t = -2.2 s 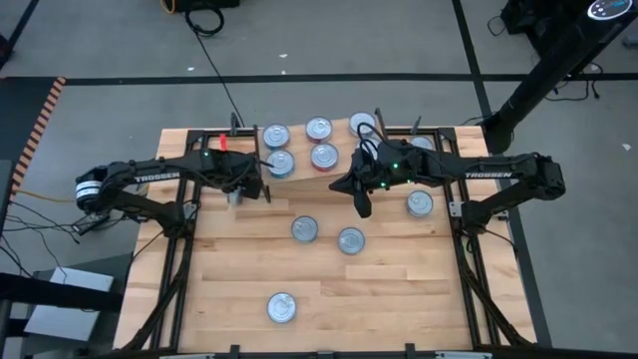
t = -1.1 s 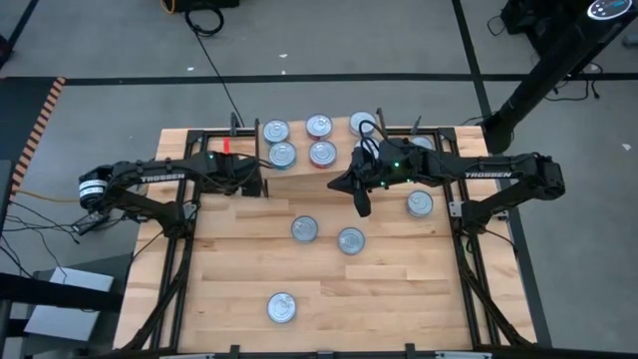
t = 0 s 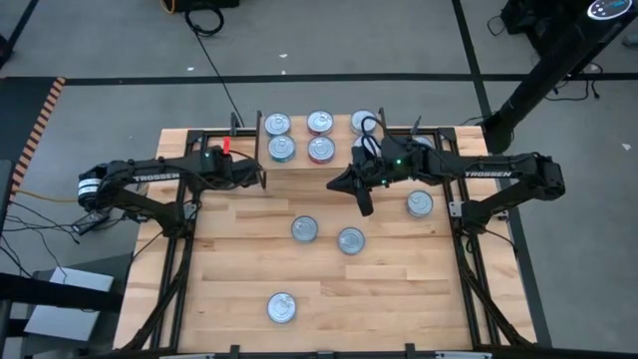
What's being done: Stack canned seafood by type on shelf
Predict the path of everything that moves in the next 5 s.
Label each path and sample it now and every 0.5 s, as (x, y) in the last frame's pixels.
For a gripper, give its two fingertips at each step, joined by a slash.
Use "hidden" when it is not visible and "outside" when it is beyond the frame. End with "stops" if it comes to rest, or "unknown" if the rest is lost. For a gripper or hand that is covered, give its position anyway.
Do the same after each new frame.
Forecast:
blue seafood can: hidden (233, 180) (232, 179) (228, 174) (227, 171) (229, 172) (229, 171) (223, 167) hidden hidden (304, 140)
robot's left gripper: (215, 175)/(233, 171) (220, 181)/(237, 175) (218, 180)/(234, 171) (215, 172)/(231, 164) (215, 177)/(231, 170) (220, 176)/(235, 171) (221, 174)/(231, 170) (215, 171)/(224, 168) (208, 138)/(218, 137) (222, 103)/(232, 108) (273, 120)/(279, 131)
robot's right gripper: (327, 187)/(327, 186) (328, 186)/(328, 185) (328, 184)/(328, 183) (329, 184)/(329, 183) (331, 181)/(330, 180) (332, 178)/(331, 177) (332, 178)/(332, 176) (332, 177)/(331, 176) (330, 172)/(330, 171) (331, 161)/(330, 160) (337, 145)/(337, 142)

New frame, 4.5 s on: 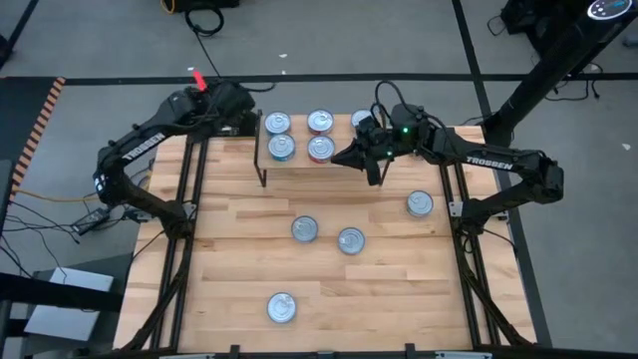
blue seafood can: hidden (304, 140) (316, 152) (324, 162) (326, 167) (331, 164) (345, 136) (358, 117) (362, 116) stops
robot's left gripper: (222, 103)/(232, 108) (273, 120)/(279, 131) (311, 148)/(313, 160) (321, 160)/(322, 172) (321, 164)/(322, 175) (320, 161)/(321, 175) (318, 153)/(320, 166) (306, 157)/(308, 168) (300, 152)/(302, 163) stops
robot's right gripper: (331, 161)/(330, 160) (337, 145)/(337, 142) (340, 150)/(342, 134) (334, 168)/(333, 150) (332, 172)/(331, 158) (334, 169)/(333, 157) (350, 137)/(352, 125) (356, 122)/(357, 112) (363, 119)/(364, 109) (361, 127)/(364, 112) (363, 131)/(365, 115)

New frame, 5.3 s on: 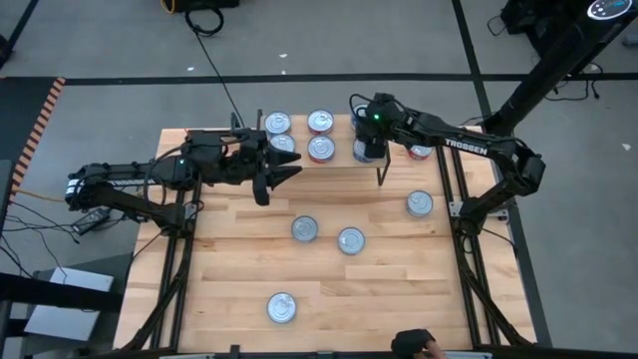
robot's left gripper: (301, 156)/(302, 167) (301, 158)/(302, 169) (301, 159)/(302, 170) (301, 162)/(302, 173) (301, 163)/(302, 170) (302, 164)/(303, 171) (297, 168)/(297, 169) (300, 160)/(300, 160) (323, 155)/(323, 155) stops
robot's right gripper: (364, 130)/(367, 114) (366, 130)/(370, 114) (363, 117)/(369, 102) (365, 111)/(365, 110) (364, 117)/(364, 117) (366, 115)/(366, 115) (350, 116)/(350, 115) (363, 140)/(363, 140) (400, 169)/(400, 169) (419, 165)/(419, 165) (422, 154)/(422, 154)

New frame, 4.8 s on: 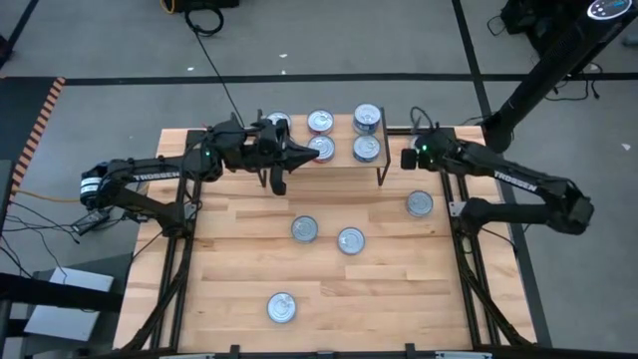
red seafood can: (420, 148) (420, 148) (420, 148) (420, 151) (421, 157) (420, 164) (418, 180) (416, 196) (416, 209) (416, 221) (416, 233)
silver-topped seafood can: (420, 203) (420, 203) (420, 203) (420, 203) (420, 203) (419, 205) (418, 212) (417, 220) (416, 232) (416, 246) (416, 259)
robot's right gripper: (419, 159)/(419, 159) (426, 149)/(426, 149) (424, 152)/(424, 152) (421, 158)/(421, 158) (428, 169)/(428, 169) (426, 163)/(427, 163) (426, 178)/(426, 178) (421, 199)/(421, 199) (416, 233)/(416, 233) (408, 243)/(409, 242) (401, 240)/(405, 234)

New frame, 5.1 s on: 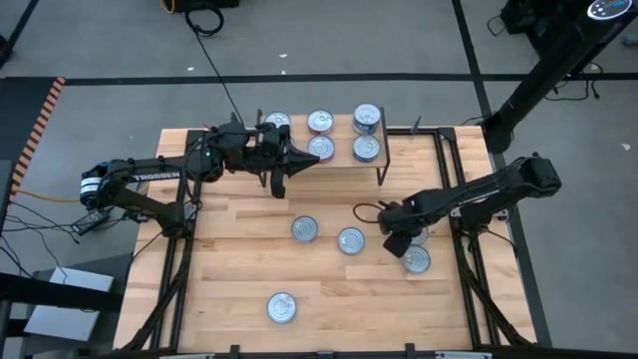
red seafood can: (416, 233) (415, 232) (381, 235) (374, 243) (370, 256) (380, 256) (378, 256) (378, 256) (376, 269) (375, 286) (376, 319)
silver-topped seafood can: (351, 240) (351, 240) (351, 240) (350, 240) (336, 238) stops
robot's right gripper: (400, 239)/(405, 232) (401, 238)/(405, 234) (383, 239)/(383, 239) (372, 243)/(372, 243) (376, 241)/(376, 241) (382, 261)/(382, 256) (382, 277)/(380, 269) (381, 277)/(380, 271) (379, 279)/(379, 276) stops

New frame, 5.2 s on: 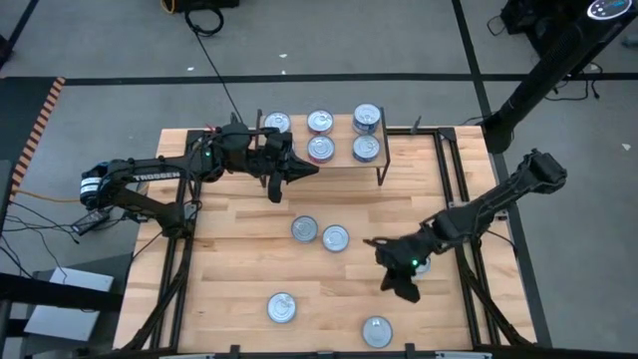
red seafood can: (377, 332) (377, 332) (377, 332) (376, 330) (372, 326) (367, 315) (366, 302) (364, 299) (360, 289) (357, 284) (357, 283)
robot's left gripper: (318, 170)/(318, 170) (317, 181)/(317, 181) (321, 181)/(321, 181) (326, 192)/(326, 192) (326, 195)/(326, 195) (325, 211)/(325, 211) (324, 218)/(324, 218) (324, 218)/(324, 218) (322, 223)/(322, 224) (317, 233)/(317, 233) (302, 240)/(302, 240)
robot's right gripper: (382, 291)/(382, 290) (385, 312)/(386, 308) (382, 317)/(383, 311) (380, 319)/(381, 315) (375, 316)/(376, 316) (375, 308)/(375, 308) (373, 302)/(373, 302) (369, 303)/(374, 301) (368, 296)/(374, 292) (376, 278)/(382, 274) (356, 286)/(364, 279)

